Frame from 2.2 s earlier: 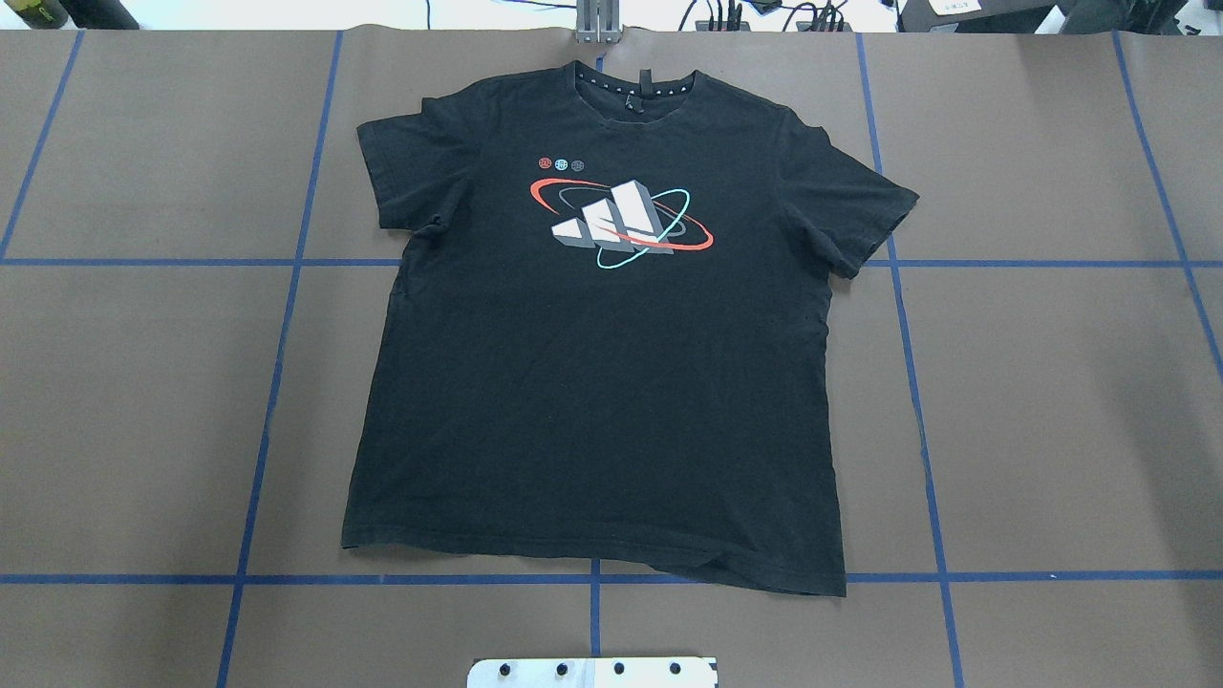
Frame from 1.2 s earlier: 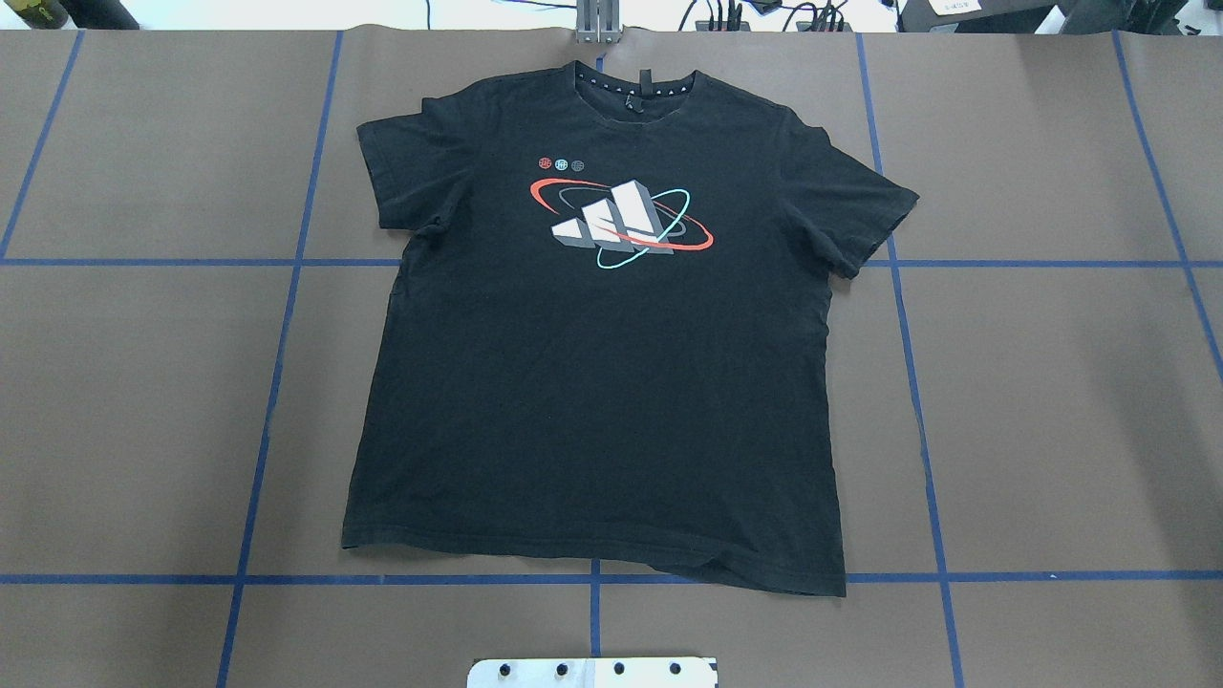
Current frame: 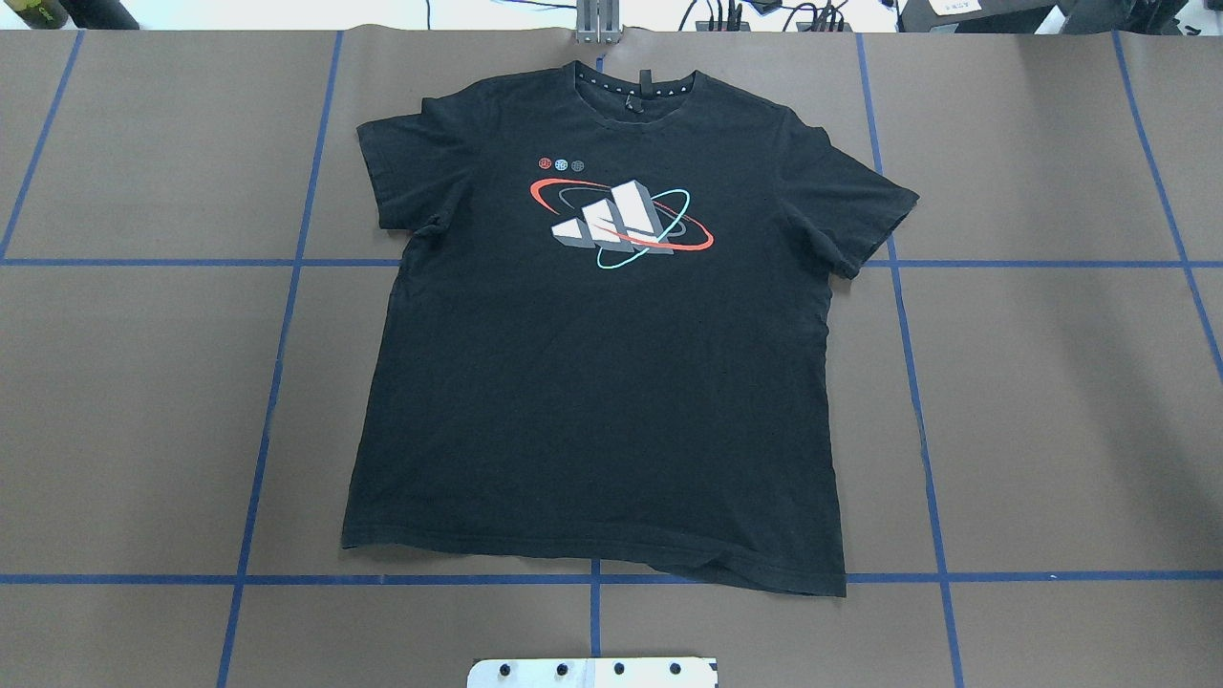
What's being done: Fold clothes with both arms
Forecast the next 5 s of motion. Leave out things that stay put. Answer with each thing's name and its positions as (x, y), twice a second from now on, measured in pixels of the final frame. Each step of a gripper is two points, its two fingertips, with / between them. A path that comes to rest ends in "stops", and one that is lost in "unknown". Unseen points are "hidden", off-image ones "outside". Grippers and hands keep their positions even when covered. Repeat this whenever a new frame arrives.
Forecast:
robot's right gripper: outside (1105, 149)/(1173, 136) (935, 169)/(996, 166) (883, 184)/(936, 183) (887, 194)/(928, 193) (895, 195)/(915, 195) (897, 186)/(897, 186) (855, 150)/(855, 150) (750, 123)/(750, 123) (712, 145)/(712, 145) (697, 160)/(700, 161)

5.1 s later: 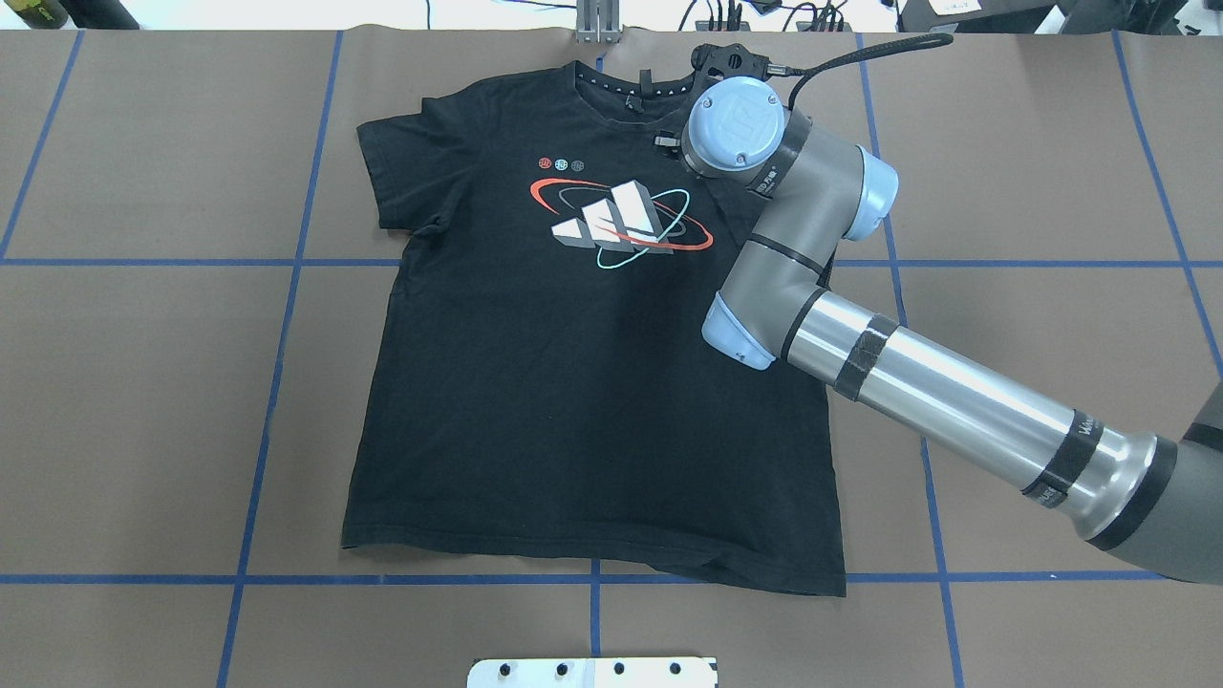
robot's left gripper: outside outside/(39, 77) (162, 48)/(232, 66) (279, 70)/(345, 69) (324, 80)/(384, 77) (340, 108)/(389, 107) (345, 124)/(383, 124) (352, 127)/(376, 127) (357, 131)/(377, 131) (369, 130)/(369, 130) (376, 109)/(376, 109)
robot's right gripper: (693, 157)/(699, 158) (679, 118)/(737, 127) (832, 102)/(906, 105) (1075, 110)/(1149, 103) (1174, 125)/outside stops

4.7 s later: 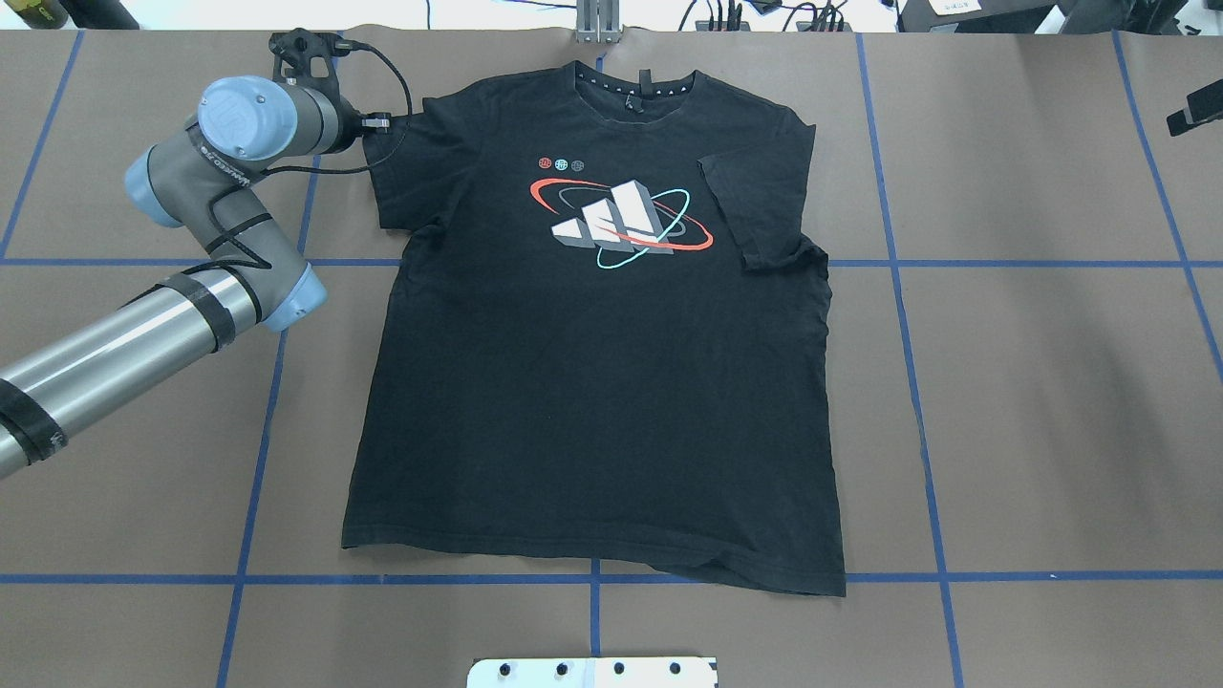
robot's left gripper: (371, 125)/(371, 125) (381, 107)/(381, 107) (427, 103)/(427, 103) (504, 117)/(504, 117) (516, 137)/(533, 135) (482, 139)/(545, 140) (406, 188)/(476, 202) (345, 266)/(414, 285) (337, 363)/(406, 380) (329, 437)/(397, 454) (323, 480)/(388, 497)
robot's right gripper: (1172, 127)/outside (1170, 126)/outside (1169, 126)/outside (1167, 128)/outside (1162, 131)/outside (1149, 130)/(1221, 122) (1068, 172)/(1143, 175) (1003, 289)/(1084, 299) (907, 402)/(989, 417) (860, 462)/(942, 476) (856, 461)/(937, 474)

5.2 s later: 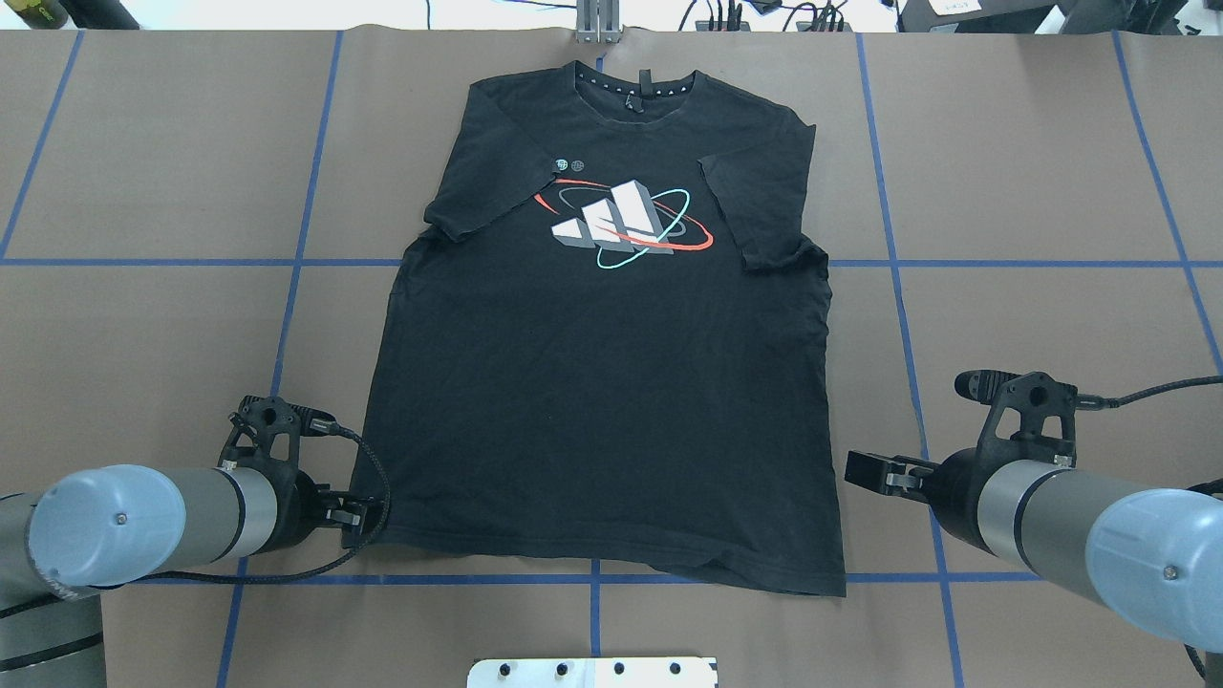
robot's left gripper: (328, 491)/(388, 506) (345, 530)/(394, 541) (344, 538)/(393, 548) (344, 539)/(387, 548) (350, 540)/(381, 547) (365, 540)/(366, 540) (372, 535)/(373, 535) (371, 529)/(372, 529) (373, 519)/(373, 519) (372, 515)/(373, 515) (372, 509)/(373, 509)
robot's right gripper: (854, 461)/(936, 474) (854, 459)/(936, 472) (855, 456)/(936, 470) (854, 457)/(935, 470) (853, 457)/(935, 470) (853, 458)/(935, 471) (850, 464)/(930, 479) (828, 498)/(902, 518) (809, 533)/(871, 555) (809, 565)/(858, 581) (815, 577)/(855, 589)

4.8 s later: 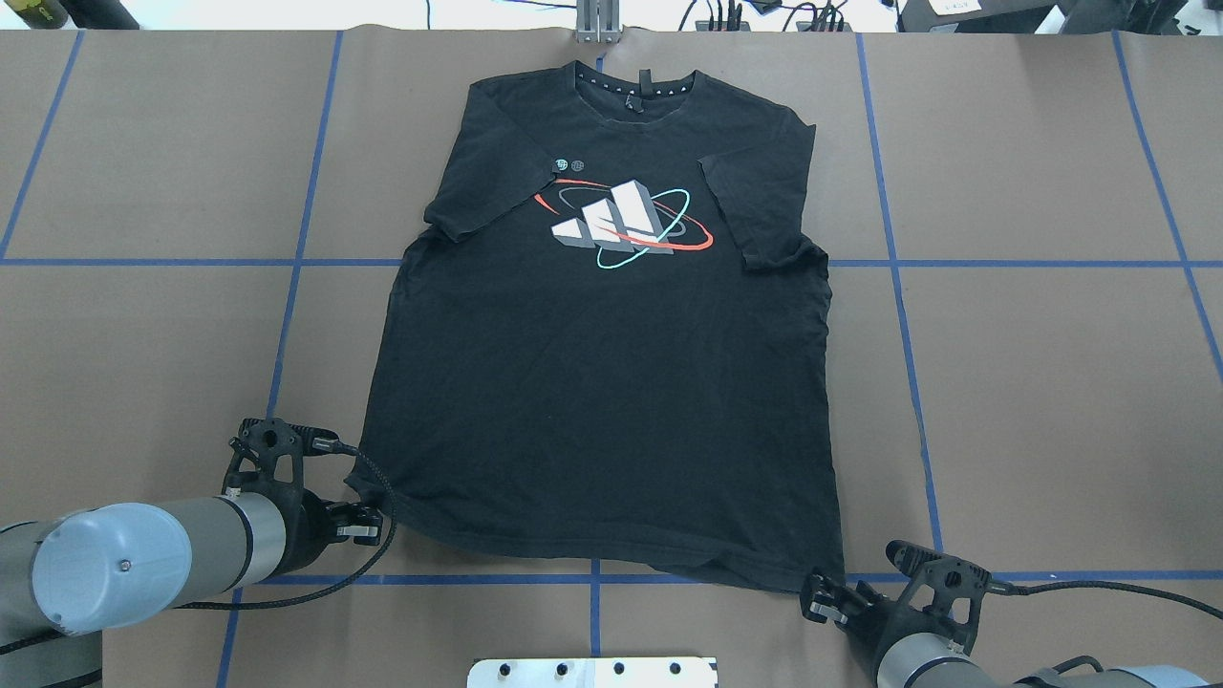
black printed t-shirt: (608, 333) (608, 333) (608, 333) (608, 333) (607, 331) (604, 324) (592, 353) (565, 454) (576, 406) (575, 367) (570, 349)
robot's left gripper: (372, 510)/(373, 510) (372, 509)/(373, 509) (372, 509)/(372, 509) (371, 509)/(372, 509) (373, 510)/(374, 510) (358, 495)/(359, 495) (339, 519)/(340, 519) (273, 671)/(274, 671) (351, 550)/(351, 551) (343, 345)/(344, 345) (347, 248)/(348, 248)
robot's right gripper: (813, 573)/(857, 587) (826, 582)/(844, 587) (826, 582)/(850, 589) (827, 586)/(841, 590) (834, 568)/(834, 568) (851, 473)/(851, 473) (842, 511)/(842, 511) (832, 657)/(832, 657) (855, 503)/(855, 503) (838, 335)/(838, 335) (813, 251)/(813, 251)

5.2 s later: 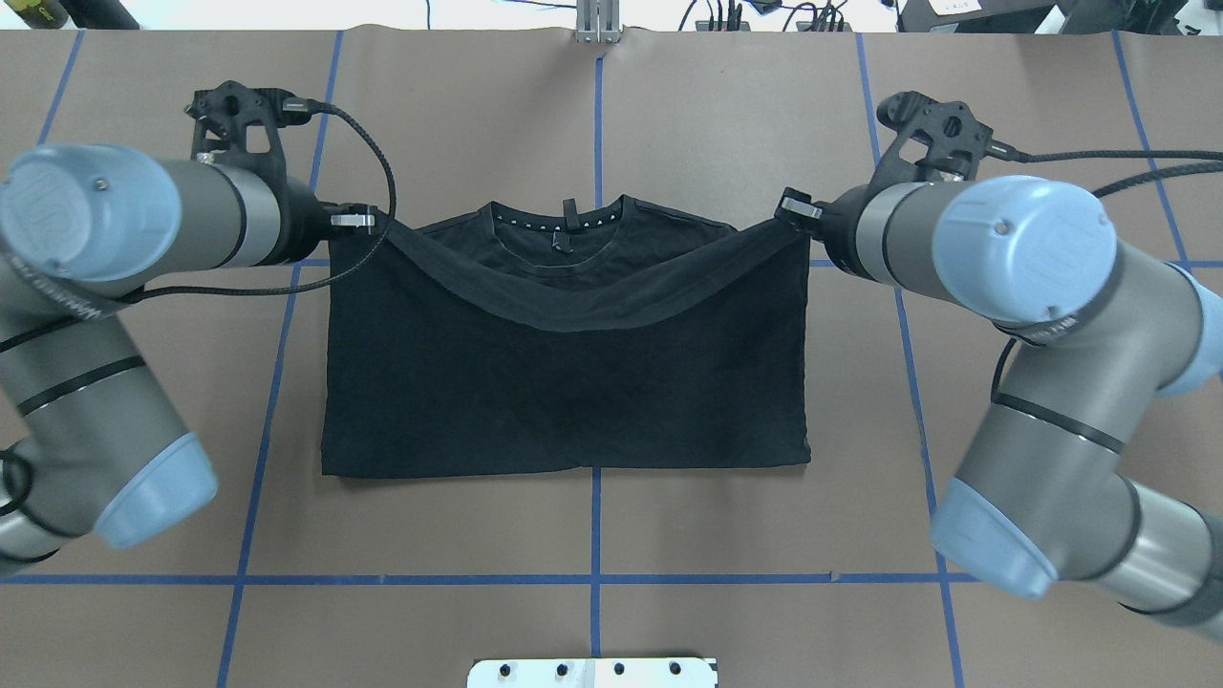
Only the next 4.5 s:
black printed t-shirt: (569, 344) (571, 327) (573, 326) (572, 322) stops
robot's left gripper: (360, 221)/(361, 221) (391, 174)/(391, 174) (389, 186)/(390, 186) (385, 190)/(386, 190) (379, 176)/(379, 176) (366, 166)/(396, 176) (296, 216)/(359, 242) (287, 341)/(345, 358) (333, 418)/(386, 426) (372, 427)/(384, 429)
robot's right gripper: (803, 223)/(803, 223) (783, 188)/(783, 189) (799, 188)/(799, 188) (801, 194)/(802, 195) (807, 195)/(807, 195) (797, 180)/(830, 188) (805, 175)/(880, 189) (812, 190)/(887, 203) stops

